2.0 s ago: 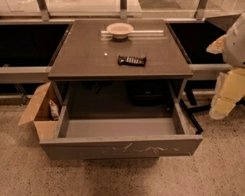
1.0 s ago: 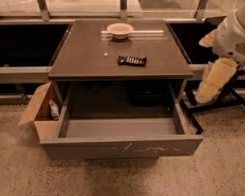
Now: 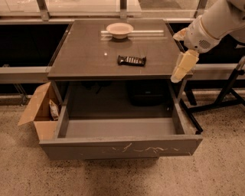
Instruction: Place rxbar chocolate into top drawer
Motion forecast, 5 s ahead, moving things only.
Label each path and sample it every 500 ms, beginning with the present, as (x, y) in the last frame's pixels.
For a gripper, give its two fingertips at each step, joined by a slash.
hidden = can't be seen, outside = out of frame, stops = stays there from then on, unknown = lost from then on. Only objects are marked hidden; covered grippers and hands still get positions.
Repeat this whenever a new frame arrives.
robot gripper: (175, 80)/(174, 37) (173, 79)/(174, 37) (166, 75)/(170, 35) (159, 71)/(166, 36) (153, 69)/(163, 38) (146, 67)/(157, 38) (139, 65)/(149, 39) (138, 66)/(147, 40) (135, 67)/(144, 42) (131, 69)/(140, 44) (128, 70)/(137, 47)

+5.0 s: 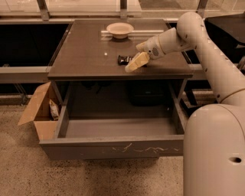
black rxbar chocolate bar: (132, 61) (132, 61) (132, 61) (130, 61) (127, 61) (123, 59) (121, 56) (116, 60) (111, 70) (107, 82) (104, 92)
robot gripper: (128, 70)/(137, 47) (127, 71)/(136, 51) (127, 68)/(134, 54) (127, 65)/(131, 56) (124, 63)/(127, 56) (121, 61)/(123, 55) (119, 57)/(121, 51) (114, 62)/(116, 56) (110, 72)/(111, 65) (106, 85)/(107, 78) (102, 95)/(103, 88)

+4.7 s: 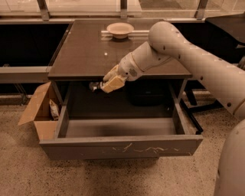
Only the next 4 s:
black rxbar chocolate bar: (105, 87) (103, 95) (101, 103) (99, 109) (97, 115) (95, 119) (95, 121) (97, 124) (98, 131)
robot gripper: (104, 89)/(105, 82) (101, 97)/(102, 91) (98, 105)/(99, 99) (96, 111)/(97, 105) (95, 116)/(96, 111) (93, 121)/(95, 115) (93, 122)/(95, 116) (97, 124)/(101, 112) (106, 127)/(116, 97)

